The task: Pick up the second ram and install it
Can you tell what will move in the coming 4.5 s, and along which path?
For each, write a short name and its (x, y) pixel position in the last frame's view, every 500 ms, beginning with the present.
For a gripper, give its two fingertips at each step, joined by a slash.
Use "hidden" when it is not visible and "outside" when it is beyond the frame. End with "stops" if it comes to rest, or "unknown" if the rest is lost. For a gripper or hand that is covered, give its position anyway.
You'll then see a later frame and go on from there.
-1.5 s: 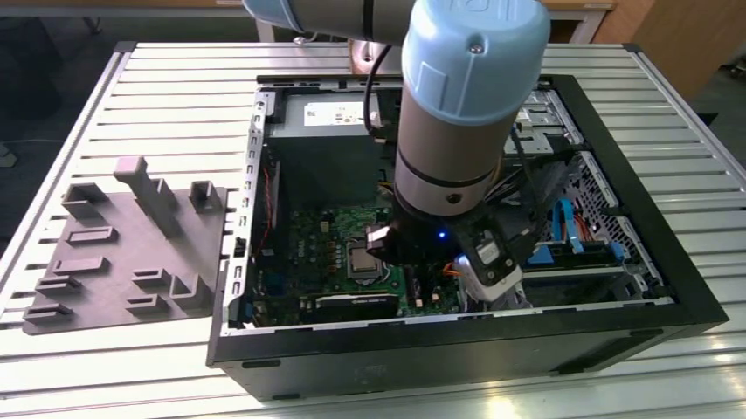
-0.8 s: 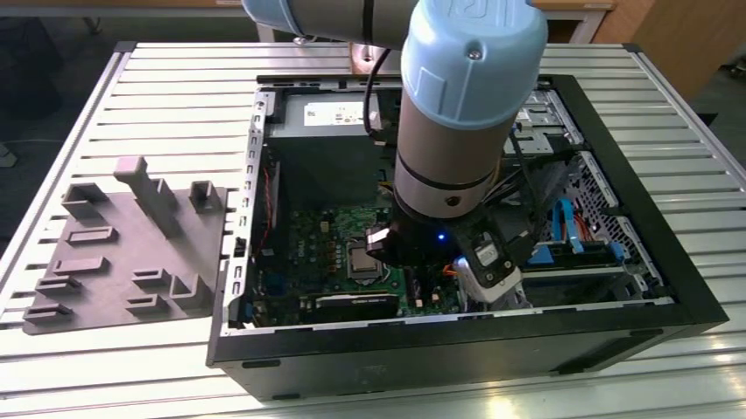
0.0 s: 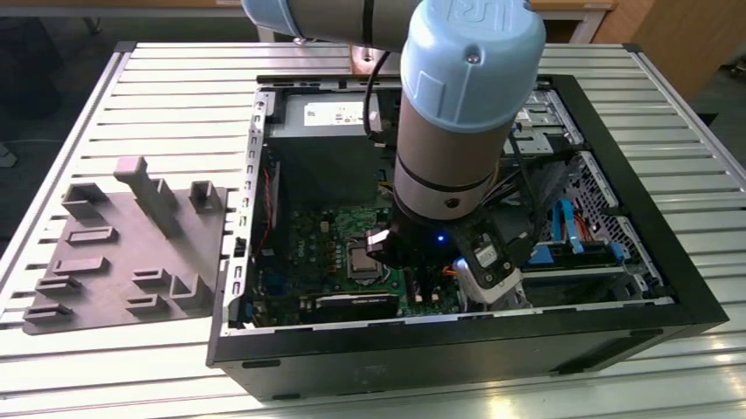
gripper: (419, 277)/(418, 277) (419, 277)/(418, 277) (419, 276)/(418, 276) (420, 274)/(419, 274) (420, 271)/(420, 271) (421, 269)/(421, 269) (421, 269)/(421, 269) (421, 266)/(420, 266) (420, 260)/(419, 260) (418, 252)/(418, 252)

